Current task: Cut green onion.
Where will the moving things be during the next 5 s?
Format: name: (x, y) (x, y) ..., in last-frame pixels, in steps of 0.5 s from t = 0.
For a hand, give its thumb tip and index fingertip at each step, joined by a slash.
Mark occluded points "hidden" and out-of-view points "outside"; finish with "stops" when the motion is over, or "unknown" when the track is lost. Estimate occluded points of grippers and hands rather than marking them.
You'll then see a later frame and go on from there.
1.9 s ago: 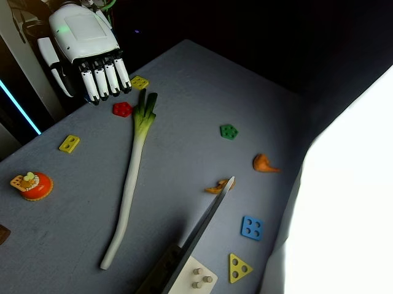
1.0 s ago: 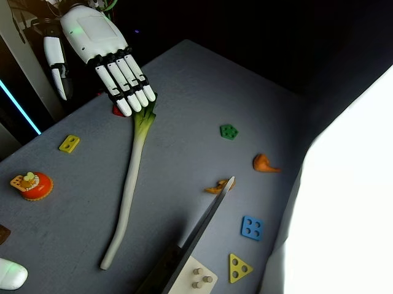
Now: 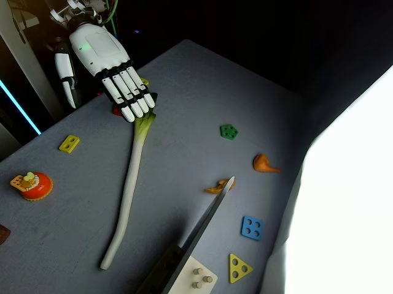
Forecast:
steel kitchen knife: (174, 263) (174, 263) (174, 263) (174, 263) (174, 263) (174, 263) (173, 263) (170, 261) (161, 258) (164, 260) (168, 262)
right robot hand: (75, 107)/(131, 121) (82, 111)/(133, 124) (90, 115)/(139, 126) (93, 120)/(141, 130) (94, 123)/(140, 133) (95, 124)/(140, 134) (95, 125)/(140, 134) (94, 125)/(139, 135) (92, 125)/(138, 136) stops

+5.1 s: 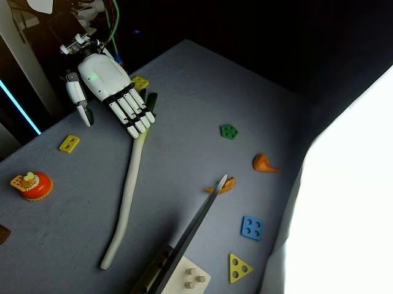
steel kitchen knife: (168, 262) (182, 264) (142, 245) (105, 228) (94, 186) (102, 190) (102, 202) (93, 207) (82, 214) (68, 229) (79, 243)
left robot hand: outside outside outside (29, 244)/(44, 291) (18, 203)/(20, 275) (44, 199)/(48, 263) (49, 209)/(58, 267) (41, 217)/(50, 272) (26, 228)/(34, 281) (5, 238)/(12, 292) (12, 252)/(21, 293)

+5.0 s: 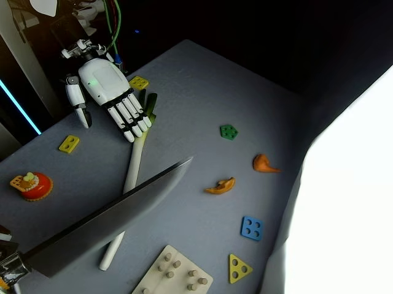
green onion: (131, 176) (131, 176) (131, 176) (129, 178) (124, 184) stops
steel kitchen knife: (79, 243) (120, 256) (138, 248) (154, 256) (167, 263) (167, 264) (167, 265) (166, 265) (164, 265) (165, 265) (168, 263)
right robot hand: (88, 127)/(132, 142) (88, 127)/(132, 142) (87, 127)/(131, 142) (84, 129)/(129, 143) (77, 130)/(122, 148) (93, 129)/(139, 146) (94, 127)/(142, 148) (97, 126)/(146, 146) stops

